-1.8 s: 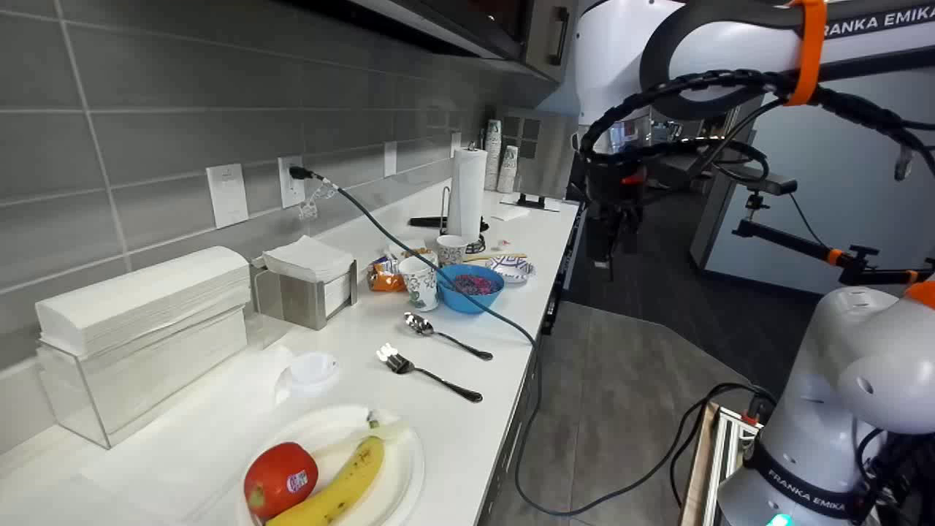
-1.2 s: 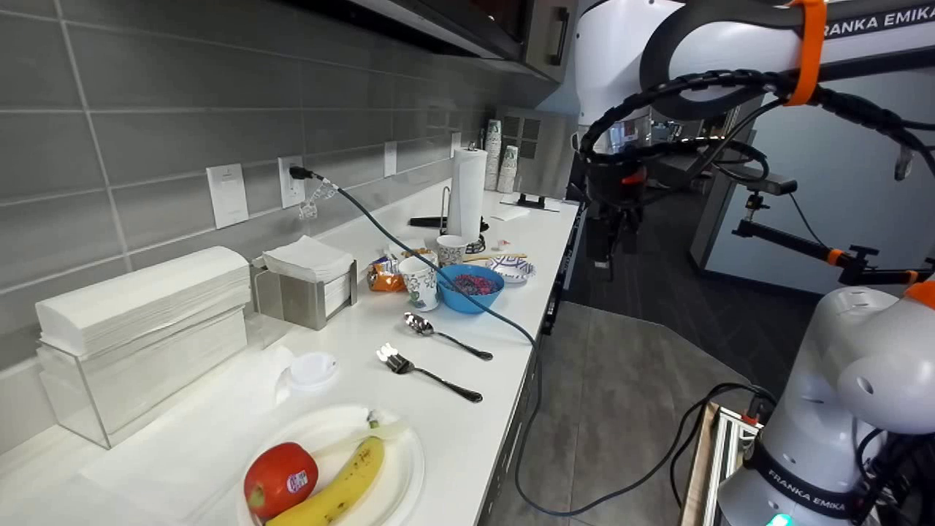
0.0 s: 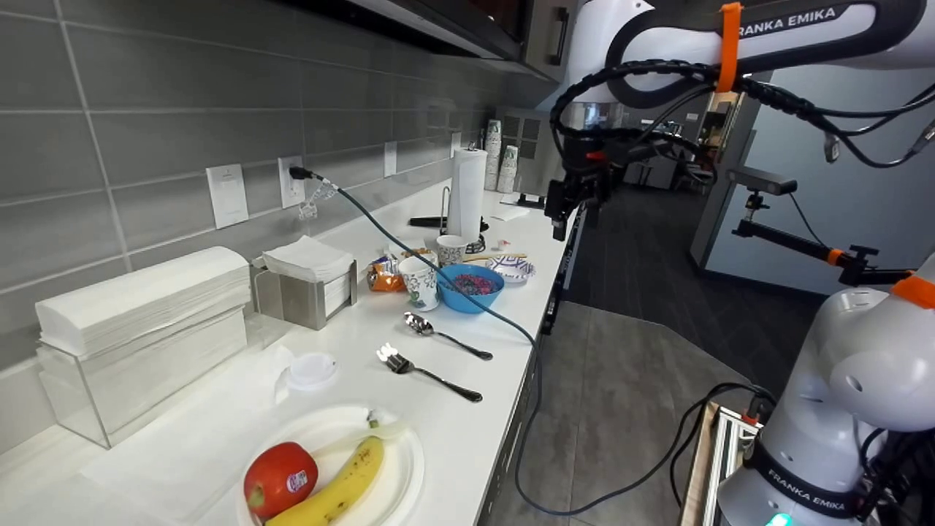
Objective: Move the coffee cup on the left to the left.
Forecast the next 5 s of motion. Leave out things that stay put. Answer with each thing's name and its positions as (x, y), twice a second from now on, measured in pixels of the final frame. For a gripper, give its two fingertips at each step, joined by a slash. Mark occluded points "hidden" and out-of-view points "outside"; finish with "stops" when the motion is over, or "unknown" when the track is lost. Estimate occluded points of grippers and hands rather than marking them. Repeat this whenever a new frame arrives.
white patterned paper coffee cup: (419, 283) (419, 283) (419, 283) (419, 283) (419, 283) (419, 283) (419, 283) (419, 283) (419, 283) (420, 275) (430, 243)
gripper: (590, 226)/(561, 239) (552, 224)/(522, 233) (512, 220)/(481, 226) (482, 223)/(450, 227) (479, 222)/(448, 226) (478, 223)/(444, 222) (464, 237)/(430, 236) (456, 254)/(427, 255) (441, 264)/(432, 265) (433, 259)/(431, 259) (450, 235)/(448, 235)

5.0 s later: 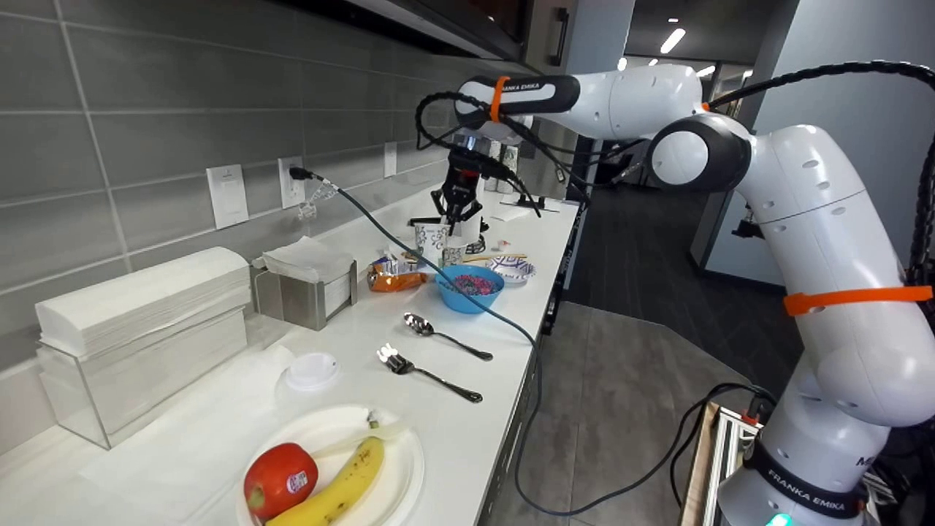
white patterned paper coffee cup: (430, 243) (411, 216) (380, 188) (392, 195) (391, 227) (383, 271) (383, 285) (367, 309) (351, 337) (337, 357) (329, 356)
gripper: (450, 235)/(448, 235) (430, 206)/(429, 206) (401, 180)/(400, 179) (419, 178)/(417, 178) (413, 210)/(411, 210) (400, 249)/(399, 249) (404, 262)/(402, 263) (385, 283)/(384, 283) (367, 311)/(365, 311) (353, 329)/(351, 329) (347, 330)/(345, 331)

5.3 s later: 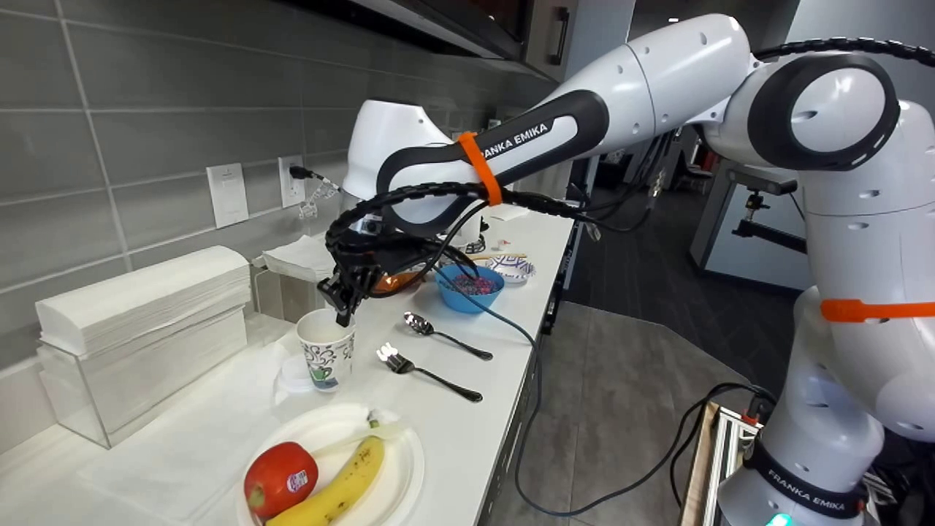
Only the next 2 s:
white patterned paper coffee cup: (327, 349) (331, 349) (346, 354) (355, 358) (355, 358)
gripper: (345, 321)/(344, 322) (346, 319)/(345, 320) (367, 328)/(365, 328) (375, 322)/(357, 329) (390, 289)/(350, 307)

